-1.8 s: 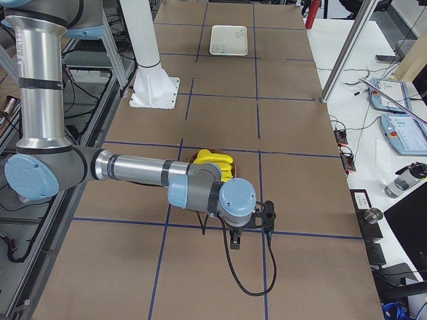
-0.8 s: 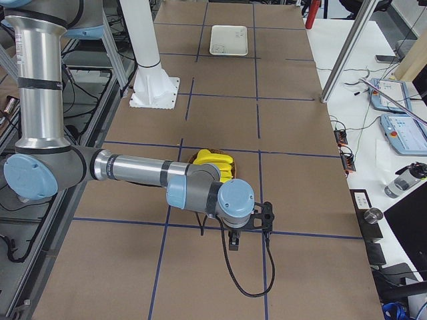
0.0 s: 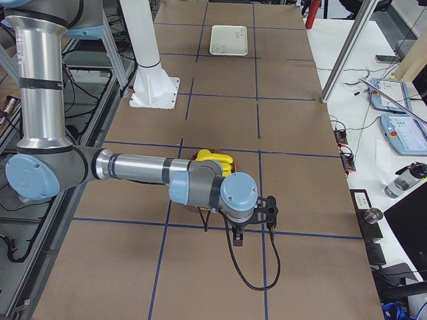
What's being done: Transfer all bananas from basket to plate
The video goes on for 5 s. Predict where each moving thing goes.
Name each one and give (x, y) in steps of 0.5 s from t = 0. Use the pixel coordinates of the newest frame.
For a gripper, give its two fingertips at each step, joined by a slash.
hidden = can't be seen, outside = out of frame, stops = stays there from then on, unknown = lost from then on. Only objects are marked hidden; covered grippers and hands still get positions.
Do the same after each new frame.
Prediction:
robot's right gripper: (239, 210)/(238, 237) (242, 199)/(243, 225) (241, 178)/(241, 200) (225, 176)/(224, 197) (217, 168)/(216, 188) (211, 170)/(210, 189) (205, 175)/(206, 192) (202, 176)/(204, 192) stops

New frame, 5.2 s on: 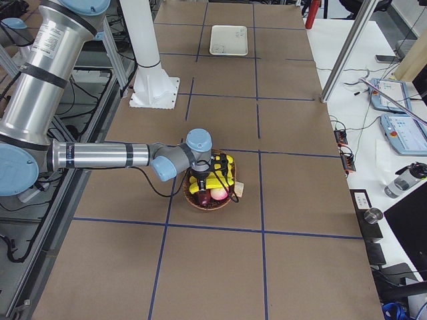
yellow banana: (211, 182) (211, 180) (215, 177) (226, 168) (233, 142) (237, 105) (239, 72) (230, 62) (222, 54) stops
robot's left gripper: outside/(241, 1) outside/(241, 1) outside/(242, 1) outside/(241, 1) outside/(241, 2) (248, 3)/(248, 7) (254, 21)/(257, 21) (250, 36)/(256, 33) (238, 44)/(244, 40) (229, 51)/(233, 47) (224, 55)/(228, 51)
robot's right gripper: (201, 180)/(202, 191) (201, 182)/(202, 189) (198, 178)/(199, 186) (205, 179)/(206, 188) (237, 137)/(238, 145) (243, 88)/(243, 95) (225, 65)/(224, 72) (215, 56)/(215, 62) (215, 51)/(215, 58) stops

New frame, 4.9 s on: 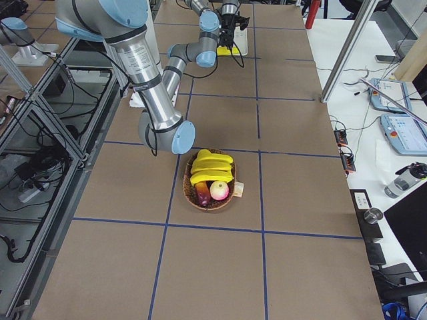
yellow banana: (222, 51) (222, 51) (221, 50) (226, 48) (233, 44) (236, 39) (232, 29) stops
robot's left gripper: (225, 55)/(229, 50) (224, 56)/(226, 53) (224, 56)/(225, 54) (224, 56)/(225, 54) (236, 53)/(237, 52) (240, 42)/(241, 42) (234, 30)/(235, 31) (234, 30)/(235, 32) (233, 30)/(234, 33) (232, 27)/(234, 32) (235, 22)/(238, 26)
robot's right gripper: (214, 49)/(214, 55) (213, 49)/(213, 55) (211, 44)/(211, 54) (211, 39)/(211, 56) (214, 43)/(214, 60) (227, 60)/(225, 78) (233, 70)/(230, 86) (233, 70)/(231, 87) (234, 70)/(231, 87) (234, 75)/(231, 91) (229, 97)/(227, 113)

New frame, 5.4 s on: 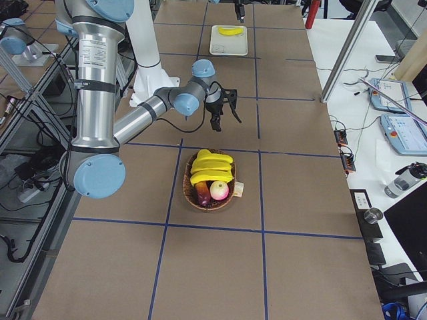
yellow banana: (213, 159) (213, 159) (213, 159) (213, 159) (213, 159) (213, 159) (213, 159) (215, 156) (218, 150) (221, 137) (224, 109)
robot's left gripper: (238, 21)/(242, 24) (239, 21)/(242, 24) (238, 27)/(242, 29) (237, 27)/(241, 30) (237, 28)/(241, 30) (237, 28)/(241, 30) (237, 28)/(241, 30) (237, 28)/(241, 30) (237, 28)/(241, 30) (238, 28)/(242, 30) (239, 34)/(243, 36)
robot's right gripper: (221, 114)/(220, 130) (214, 127)/(215, 138) (213, 137)/(214, 147) (211, 143)/(212, 151) (207, 149)/(208, 156) (206, 152)/(207, 159) (206, 155)/(207, 161) (208, 156)/(208, 161) (211, 150)/(211, 155) (217, 127)/(216, 133) (219, 103)/(219, 109)

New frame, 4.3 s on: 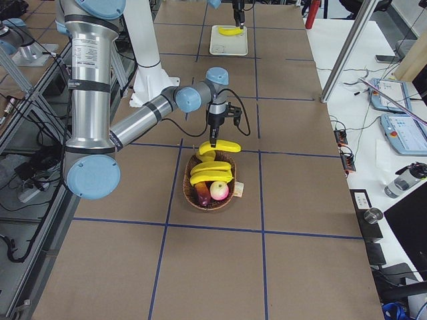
yellow banana: (220, 147) (223, 118) (226, 95) (227, 82) (227, 69) (225, 63) (223, 60) (222, 58) (222, 58) (224, 52) (227, 45)
robot's left gripper: (237, 28)/(241, 30) (238, 32)/(242, 34) (240, 41)/(245, 41) (237, 50)/(243, 49) (231, 55)/(238, 51) (228, 57)/(235, 54) (224, 62)/(230, 58) (225, 63)/(229, 61) (226, 63)/(228, 62) (231, 63)/(234, 62) (239, 54)/(242, 54)
robot's right gripper: (215, 138)/(214, 144) (219, 110)/(218, 117) (220, 87)/(221, 94) (225, 72)/(226, 79) (222, 64)/(223, 71) (216, 57)/(217, 64) (216, 55)/(216, 62) (216, 55)/(216, 62) (215, 50)/(216, 66) (213, 46)/(215, 64) (215, 53)/(216, 71)

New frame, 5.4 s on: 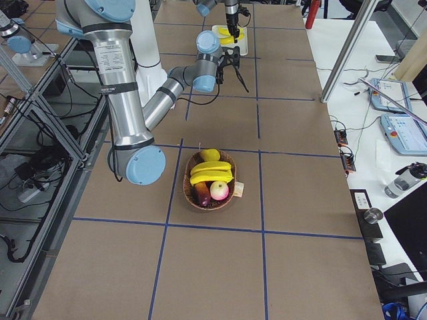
robot's left gripper: (233, 42)/(236, 44) (229, 37)/(231, 40) (232, 35)/(233, 38) (233, 34)/(234, 37) (233, 32)/(235, 38) (237, 29)/(240, 35) (240, 32)/(245, 36) (238, 39)/(243, 43) stops
robot's right gripper: (222, 61)/(222, 79) (225, 65)/(224, 83) (225, 65)/(224, 83) (225, 65)/(224, 83) (225, 65)/(224, 83) (232, 73)/(230, 91) (233, 109)/(232, 127) (218, 138)/(220, 155) (209, 150)/(210, 166) (206, 155)/(208, 168) (205, 156)/(206, 169)

